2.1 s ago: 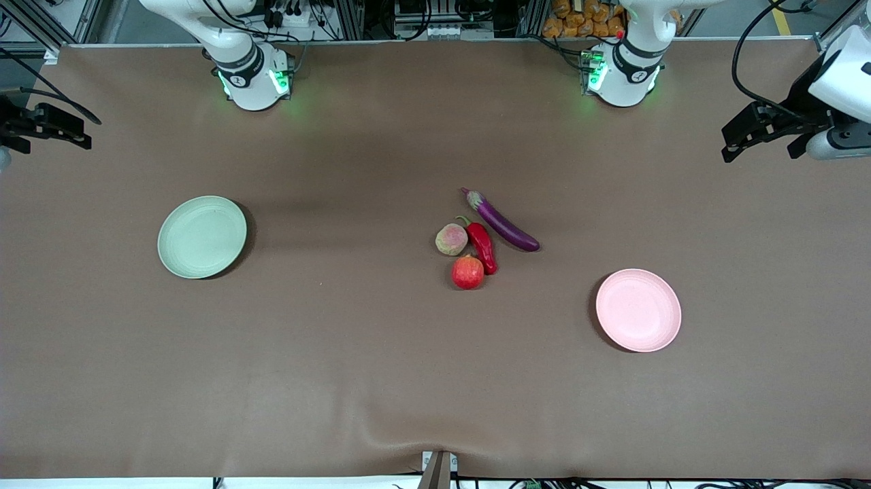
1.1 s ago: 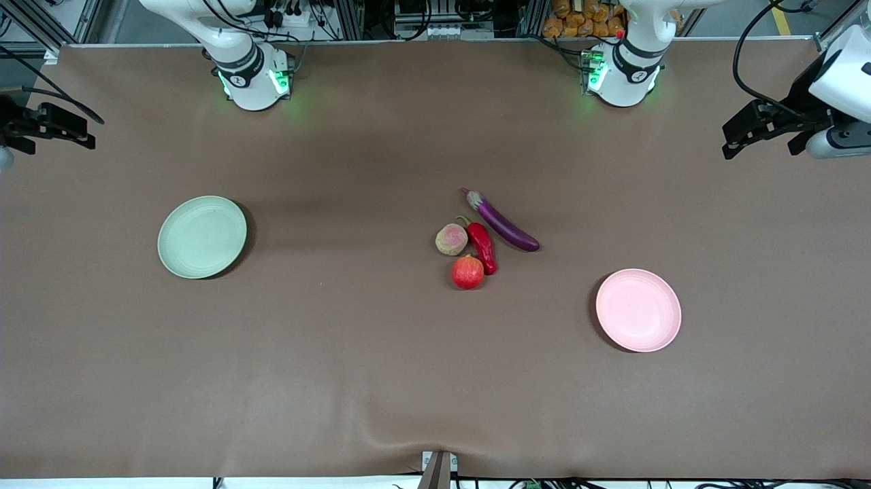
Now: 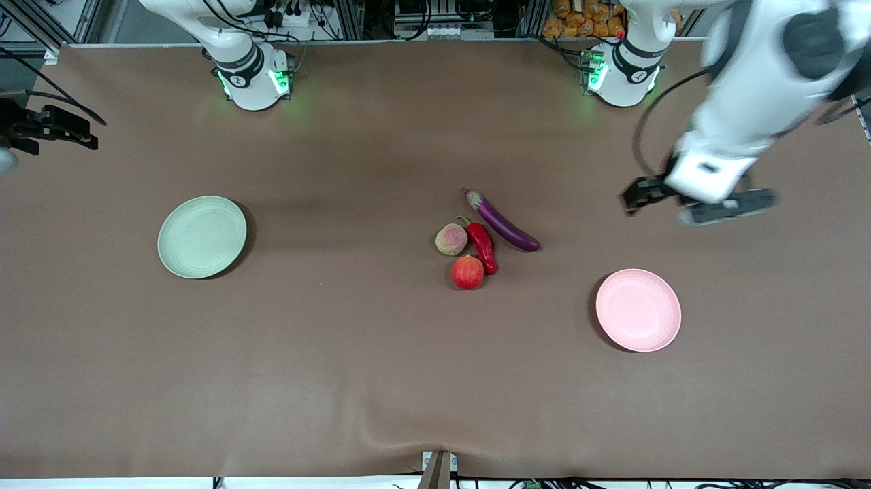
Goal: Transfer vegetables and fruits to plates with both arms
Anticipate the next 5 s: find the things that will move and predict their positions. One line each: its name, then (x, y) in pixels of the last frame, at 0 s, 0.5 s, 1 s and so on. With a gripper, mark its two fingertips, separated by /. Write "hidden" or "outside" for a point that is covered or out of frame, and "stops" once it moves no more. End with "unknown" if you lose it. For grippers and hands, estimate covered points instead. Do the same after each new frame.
purple eggplant: (504, 223) (504, 223) (504, 223) (504, 223) (505, 224) (544, 236) (588, 253) (633, 270) (661, 282) (651, 283) (648, 287)
robot's left gripper: (634, 211)/(682, 200) (539, 223)/(572, 203) (513, 228)/(538, 204) (505, 234)/(526, 210) (510, 236)/(524, 219) (540, 251)/(551, 241) (626, 279)/(640, 271) (672, 291)/(688, 287) (657, 298)/(672, 296) (650, 301)/(664, 298) (640, 303)/(670, 297)
robot's right gripper: (40, 149)/(95, 144) (41, 149)/(95, 144) (42, 149)/(96, 144) (43, 148)/(97, 143) (46, 149)/(99, 143) (50, 149)/(102, 144) (92, 182)/(138, 176) (165, 216)/(206, 212) (270, 234)/(306, 246) (396, 253)/(421, 278) (439, 257)/(460, 284)

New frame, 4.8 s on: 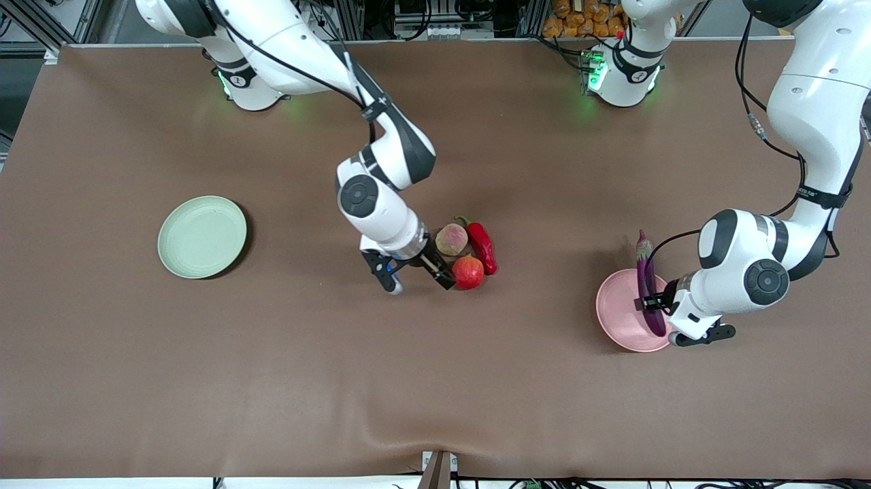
red chili pepper: (482, 244) (482, 244) (482, 244) (482, 244) (482, 244) (482, 245) (478, 247) (538, 269) (601, 293) (630, 305) (627, 307)
red pomegranate: (467, 272) (467, 272) (468, 272) (466, 277) (417, 281) (302, 253) (216, 240) (216, 233) (222, 226) stops
robot's left gripper: (643, 302)/(666, 297) (627, 308)/(662, 299) (575, 302)/(609, 289) (533, 284)/(565, 270) (496, 269)/(526, 253) (479, 255)/(501, 242) (476, 251)/(487, 245) (529, 280)/(540, 276) (603, 303)/(616, 300) (620, 307)/(633, 303) (637, 314)/(673, 300)
robot's right gripper: (430, 257)/(450, 283) (448, 261)/(470, 286) (457, 267)/(479, 290) (454, 273)/(474, 292) (406, 276)/(425, 302) (288, 255)/(318, 270) (197, 244)/(227, 249) (187, 238)/(213, 240) (193, 225)/(222, 229) (243, 222)/(271, 237) (349, 228)/(371, 253)

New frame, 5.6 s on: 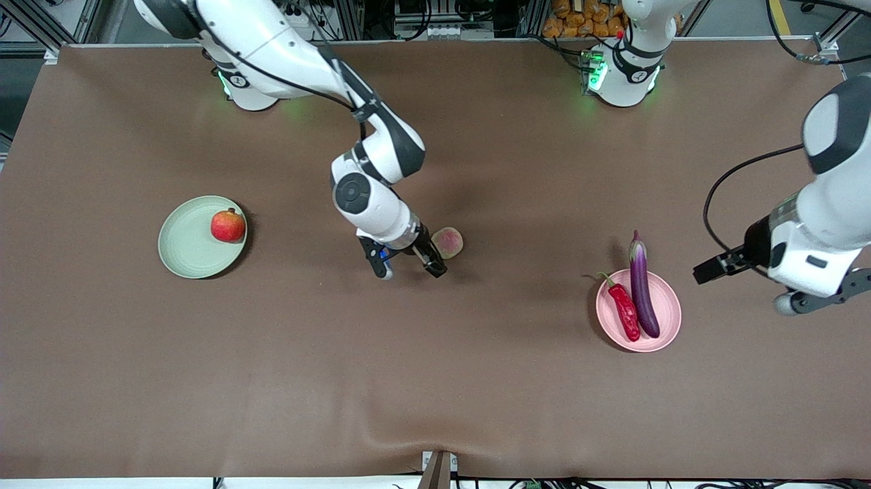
pale pink-green peach: (446, 243) (449, 243) (449, 245) (421, 251) (348, 252) (258, 239) (183, 238) (194, 250) stops
robot's left gripper: (700, 278)/(746, 260) (725, 229)/(781, 214) (723, 206)/(785, 196) (730, 189)/(792, 180) (736, 174)/(795, 164) (733, 153)/(790, 144) (728, 149)/(785, 140) stops
robot's right gripper: (426, 241)/(443, 270) (434, 235)/(451, 263) (440, 234)/(457, 259) (414, 248)/(429, 270) (331, 247)/(354, 266) (247, 239)/(273, 247) (174, 243)/(198, 240) (180, 241)/(207, 237) (162, 238)/(192, 232) (119, 236)/(156, 221) (77, 206)/(122, 185)

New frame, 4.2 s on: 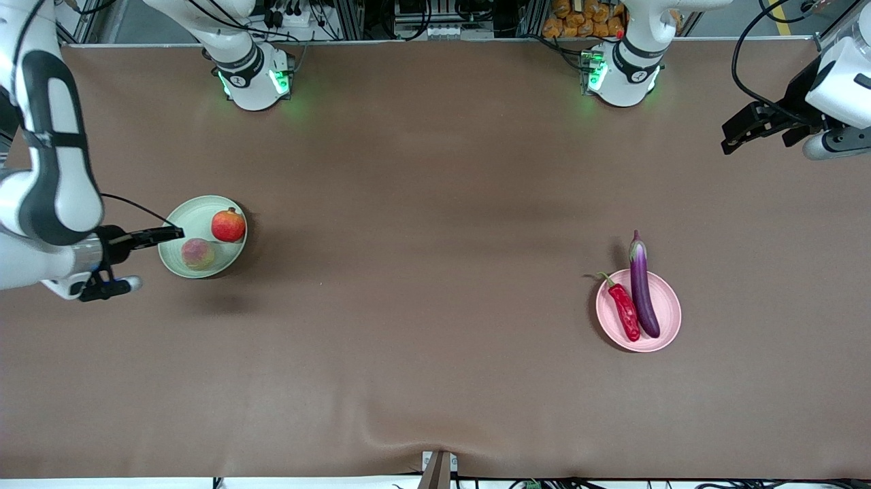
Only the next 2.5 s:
robot's right gripper: (149, 240)/(181, 232) (97, 226)/(137, 208) (67, 186)/(117, 164) (56, 153)/(111, 135) (53, 144)/(107, 129) (34, 142)/(91, 126)

